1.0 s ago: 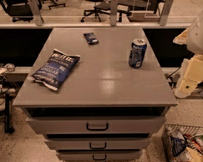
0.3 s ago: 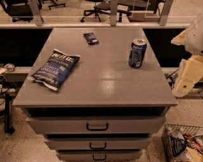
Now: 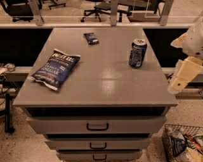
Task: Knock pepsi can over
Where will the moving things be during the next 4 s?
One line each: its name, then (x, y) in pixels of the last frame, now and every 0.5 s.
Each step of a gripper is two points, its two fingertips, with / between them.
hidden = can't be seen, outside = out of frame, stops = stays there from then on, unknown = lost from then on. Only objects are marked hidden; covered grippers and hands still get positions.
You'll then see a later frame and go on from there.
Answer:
blue Pepsi can: (138, 53) (138, 53) (138, 53) (137, 53) (134, 53) (118, 60) (112, 62) (111, 63) (109, 63)
robot gripper: (171, 91)/(172, 44) (159, 84)/(168, 46) (147, 78)/(161, 46) (135, 73)/(151, 45) (121, 67)/(138, 40) (113, 59)/(130, 33) (119, 58)/(135, 31) (131, 61)/(146, 32) (144, 64)/(157, 33)

